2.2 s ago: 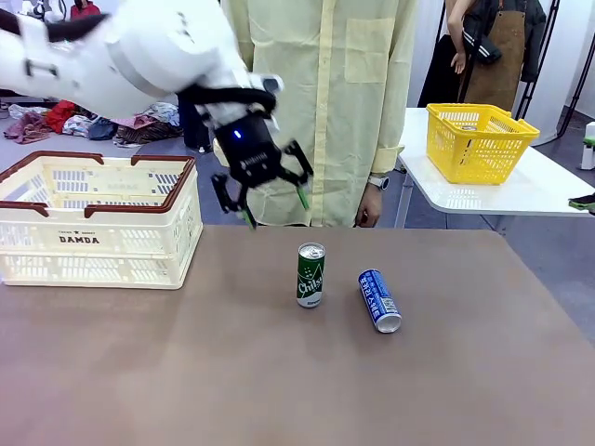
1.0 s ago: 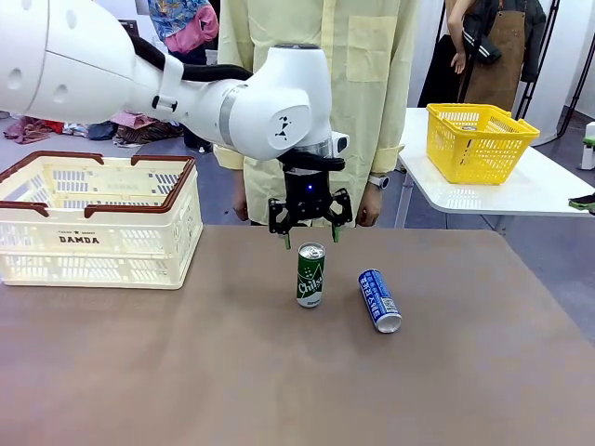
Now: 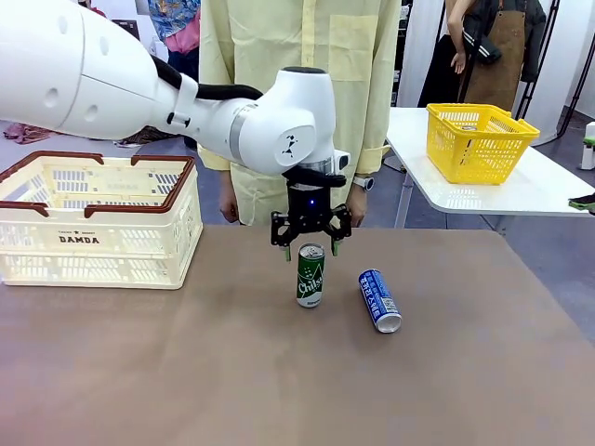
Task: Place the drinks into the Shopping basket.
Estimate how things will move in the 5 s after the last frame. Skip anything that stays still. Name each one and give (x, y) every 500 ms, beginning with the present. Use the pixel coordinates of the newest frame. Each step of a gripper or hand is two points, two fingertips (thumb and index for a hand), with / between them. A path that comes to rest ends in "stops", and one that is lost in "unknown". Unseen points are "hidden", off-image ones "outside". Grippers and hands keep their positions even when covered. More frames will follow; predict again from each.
green Chilsung cider can: (311, 276) (311, 276) (304, 256) (297, 236) (290, 216) (279, 187) (268, 158) (209, 129) (147, 115) (129, 125) (111, 134)
robot's left gripper: (333, 254)/(290, 258) (329, 264)/(288, 265) (324, 266)/(299, 267) (323, 265)/(298, 265) (307, 210)/(279, 209) (302, 187)/(272, 186) (302, 183)/(273, 182) (223, 106)/(199, 104) (134, 114)/(112, 110) (111, 122)/(85, 120) (110, 126)/(84, 124)

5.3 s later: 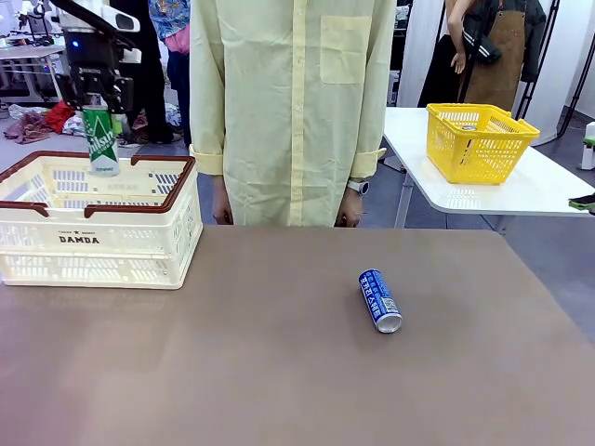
green Chilsung cider can: (100, 139) (96, 172) (103, 200) (127, 222) (128, 224) (132, 231) stops
robot's left gripper: (114, 131)/(89, 129) (107, 159)/(86, 157) (118, 200)/(97, 198) (139, 214)/(120, 212) (138, 215)/(118, 211) (143, 209)/(112, 203) (129, 154)/(97, 153) (38, 77)/(28, 120) (5, 77)/(8, 130) stops

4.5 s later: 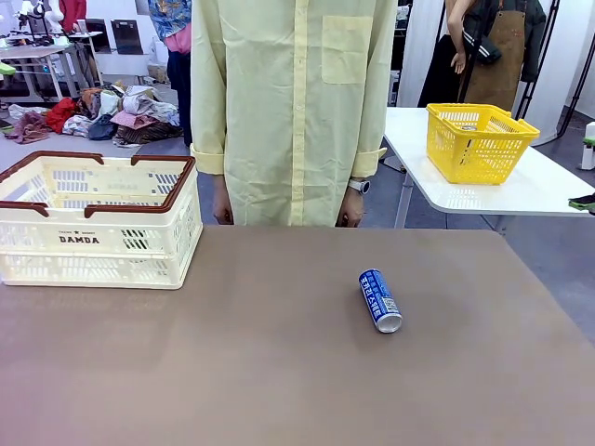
blue Pocari Sweat can with English lettering: (467, 149) (467, 149) (467, 149) (467, 149) (467, 149) (467, 149) hidden hidden (483, 85) (409, 122) (331, 165)
hand on the left: (232, 223)/(227, 225) (232, 223)/(228, 225) (243, 224)/(237, 227) (263, 224)/(255, 228) (283, 224)/(275, 230) (284, 224)/(276, 230) (285, 224)/(278, 230) (279, 223)/(272, 229) (271, 224)/(263, 229) (253, 223)/(243, 227) (234, 222)/(228, 224)
hand on the right: (337, 224)/(344, 228) (338, 224)/(345, 228) (348, 219)/(352, 222) (357, 211)/(359, 215) outside (397, 128)/(410, 130) (460, 123)/(472, 125) outside (474, 78)/(496, 69) (401, 106)/(421, 106) (326, 142)/(338, 156)
robot's left gripper: (8, 74)/(8, 126) (7, 75)/(8, 127) (7, 75)/(8, 127) (10, 75)/(9, 126) (40, 70)/(28, 118) (28, 76)/(19, 125) stops
robot's right gripper: (574, 204)/(586, 145) (574, 204)/(586, 145) (574, 204)/(586, 145) (574, 204)/(586, 145) (574, 204)/(586, 145) (567, 211)/(571, 153) (449, 286)/(408, 260) (439, 313)/(394, 306) (406, 289)/(363, 290) (415, 287)/(372, 292) (490, 273)/(441, 267)

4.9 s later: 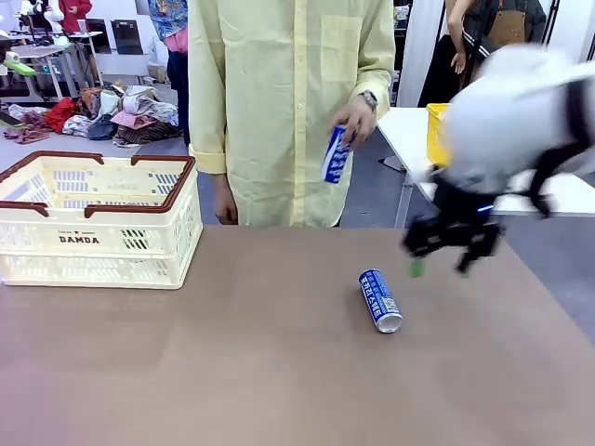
blue Pocari Sweat can with English lettering: (337, 153) (311, 213) (293, 295) (284, 301) stops
hand on the left: (236, 222)/(230, 224) (226, 219)/(221, 222) (215, 206)/(213, 211) (216, 206)/(214, 210) (226, 216)/(222, 219) (245, 221)/(238, 223) (251, 218)/(246, 221) (255, 216)/(250, 220) (249, 216)/(243, 220) (242, 216)/(236, 219) (237, 217)/(230, 221)
hand on the right: (330, 132)/(344, 145) (310, 181)/(314, 201) (284, 266)/(292, 290) (287, 257)/(294, 286) (337, 206)/(348, 215) (349, 215)/(355, 219) (354, 219)/(358, 223) (356, 223)/(360, 227) (351, 223)/(356, 227) (347, 223)/(351, 227) (336, 222)/(342, 226)
robot's right gripper: (450, 277)/(404, 275) outside outside outside outside/(590, 250) (501, 274)/(441, 267) (423, 279)/(375, 280) (402, 288)/(361, 288) (398, 299)/(357, 299) (393, 303)/(368, 304) (393, 303)/(368, 303)

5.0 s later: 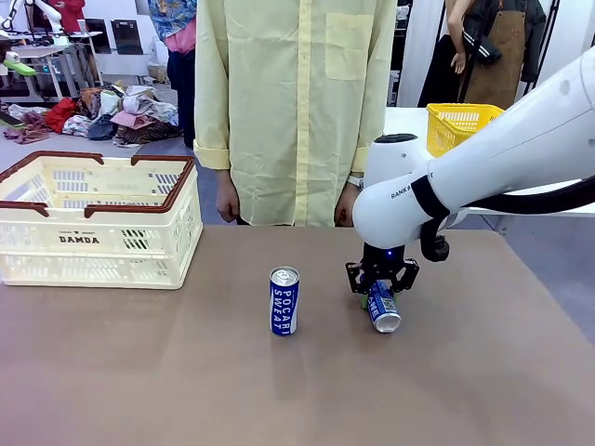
blue Pocari Sweat can with Korean lettering: (380, 301) (398, 256) (413, 250) (376, 245) (234, 255) (215, 289) (215, 314) (216, 331) (220, 338) stops
hand on the left: (237, 217)/(230, 221) (233, 213)/(229, 216) (225, 199)/(219, 205) (234, 207)/(229, 213) (218, 193)/(214, 199) outside outside outside outside outside outside
hand on the right: (336, 222)/(342, 226) (339, 216)/(346, 219) outside outside outside outside outside outside outside outside (349, 208)/(354, 210)
robot's right gripper: (393, 303)/(368, 303) (410, 259)/(382, 262) (421, 251)/(392, 254) (384, 246)/(354, 246) (253, 253)/(220, 248) (233, 285)/(204, 282) (233, 301)/(204, 299) (234, 330)/(206, 329) (237, 330)/(203, 329) (243, 321)/(196, 319) (254, 272)/(202, 269)

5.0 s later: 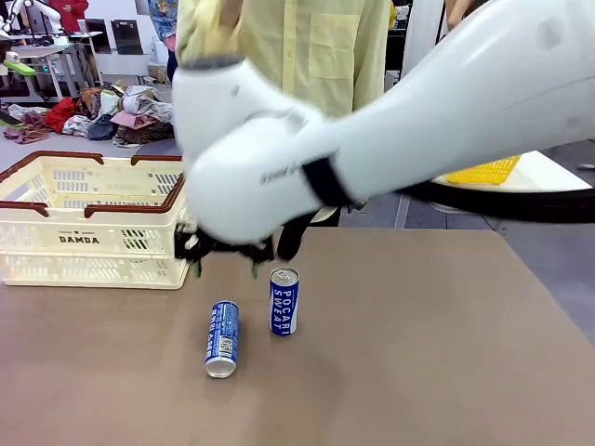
hand on the left: outside outside (224, 187)/(219, 190) (225, 192)/(221, 196) (222, 200)/(215, 203) (221, 203)/(211, 204) (223, 208)/(217, 210) (225, 212)/(220, 215) (225, 216)/(220, 219) (225, 220)/(220, 222) (223, 221)/(218, 224)
hand on the right: (349, 208)/(354, 210) (340, 213)/(347, 215) (343, 209)/(348, 212) (342, 211)/(348, 213) (339, 214)/(345, 216) (337, 216)/(343, 220) (336, 218)/(341, 222) (333, 220)/(340, 224) (335, 221)/(341, 225) stops
robot's left gripper: (29, 75)/(20, 124) (29, 75)/(20, 124) (29, 75)/(20, 124) (29, 75)/(20, 124) (30, 76)/(21, 124) (73, 119)/(41, 152) (83, 200)/(43, 214) (87, 201)/(49, 215) (145, 275)/(95, 275) (219, 315)/(167, 312) (231, 351)/(184, 349)
robot's right gripper: (254, 272)/(202, 269) (360, 236)/(306, 228) (466, 264)/(437, 221) (473, 277)/(466, 227) (479, 274)/(468, 223) stops

